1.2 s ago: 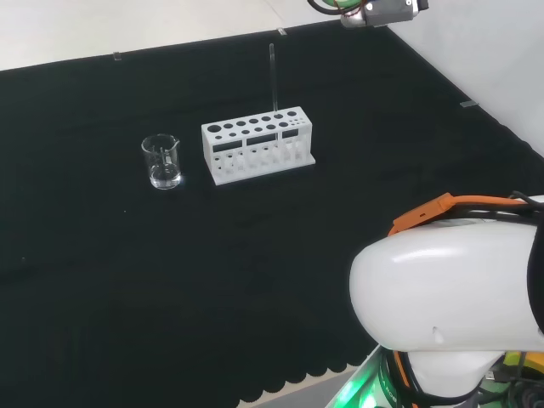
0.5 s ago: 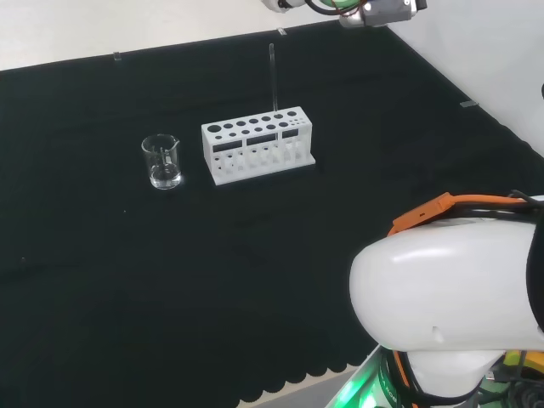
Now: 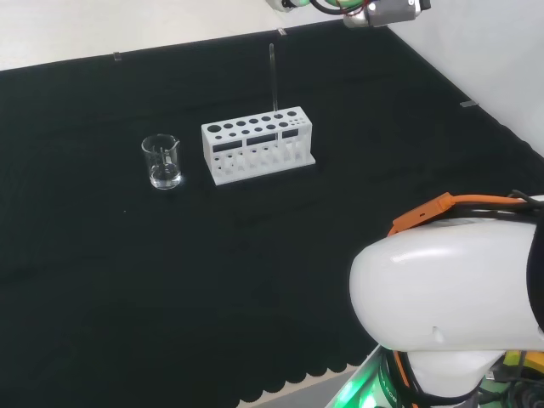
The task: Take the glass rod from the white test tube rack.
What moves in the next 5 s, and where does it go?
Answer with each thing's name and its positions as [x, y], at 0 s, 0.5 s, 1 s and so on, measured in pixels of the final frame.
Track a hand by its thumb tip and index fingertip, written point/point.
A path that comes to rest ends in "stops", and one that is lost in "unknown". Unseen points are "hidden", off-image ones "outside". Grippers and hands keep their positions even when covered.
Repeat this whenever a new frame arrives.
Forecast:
robot hand: outside outside outside outside outside outside outside outside [256, 8]/[263, 3] [255, 16]/[262, 9] [255, 24]/[262, 16]

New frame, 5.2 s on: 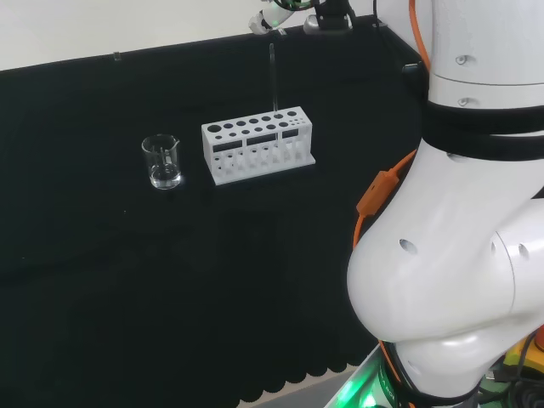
clear glass rod: [275, 99] [275, 99] [275, 99] [275, 99] [275, 99] [275, 99] [274, 99] [271, 98] [269, 95] [269, 82] [268, 53]
robot hand: [254, 27]/[262, 19] [257, 31]/[263, 22] [256, 36]/[263, 27] [254, 44]/[262, 35] [255, 54]/[263, 44] [262, 63]/[264, 52] [272, 64]/[266, 59] [275, 61]/[266, 61] [272, 57]/[261, 58] [275, 43]/[266, 45] [275, 14]/[265, 14]

